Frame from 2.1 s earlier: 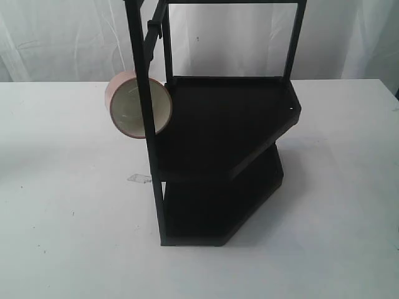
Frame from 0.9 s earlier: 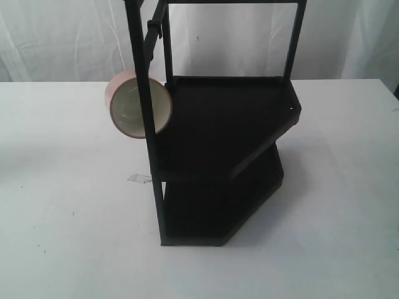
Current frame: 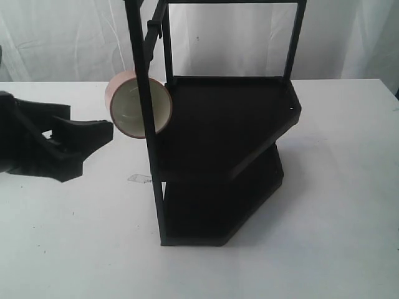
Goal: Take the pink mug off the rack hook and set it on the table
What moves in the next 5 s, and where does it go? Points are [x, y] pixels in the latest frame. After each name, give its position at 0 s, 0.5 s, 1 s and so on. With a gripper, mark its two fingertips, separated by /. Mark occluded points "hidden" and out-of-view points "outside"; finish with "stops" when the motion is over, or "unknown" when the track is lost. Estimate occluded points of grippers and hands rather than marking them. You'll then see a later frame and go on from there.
pink mug: [138, 104] [138, 104] [138, 104] [136, 102] [130, 93] [124, 84] [116, 92] [102, 138] [91, 142] [95, 147] [109, 166]
robot's left gripper: [66, 115]/[109, 130] [92, 81]/[137, 96] [100, 82]/[144, 104] [97, 78]/[138, 96] [105, 81]/[130, 90] [111, 82]/[122, 85] [81, 62]/[92, 65] [88, 129]/[97, 135] [61, 121]/[70, 126] [73, 122]/[82, 128] [92, 147]/[100, 153]

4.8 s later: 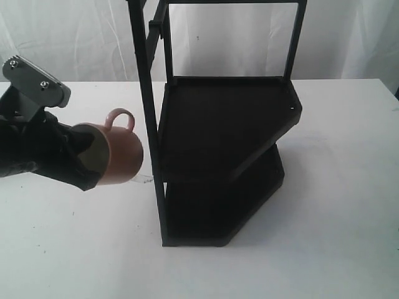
pink mug: [107, 154] [110, 180] [68, 203] [85, 182] [111, 166] [122, 166] [123, 169] stops
robot's left gripper: [85, 134]/[94, 140] [92, 150]/[99, 156] [46, 204]/[53, 210] [64, 170]/[72, 175] [100, 155]/[107, 159] [108, 159]/[115, 162] [109, 162]/[116, 165] [108, 161]/[117, 166] [94, 146]/[114, 155] [82, 127]/[102, 136] [69, 127]/[71, 128]

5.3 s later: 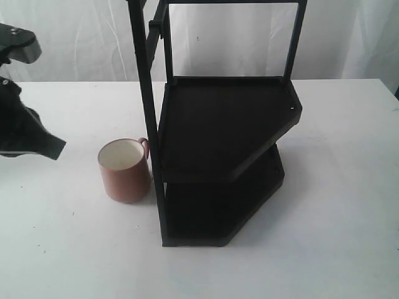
robot's left gripper: [46, 144]/[49, 145] outside outside outside outside outside outside stops

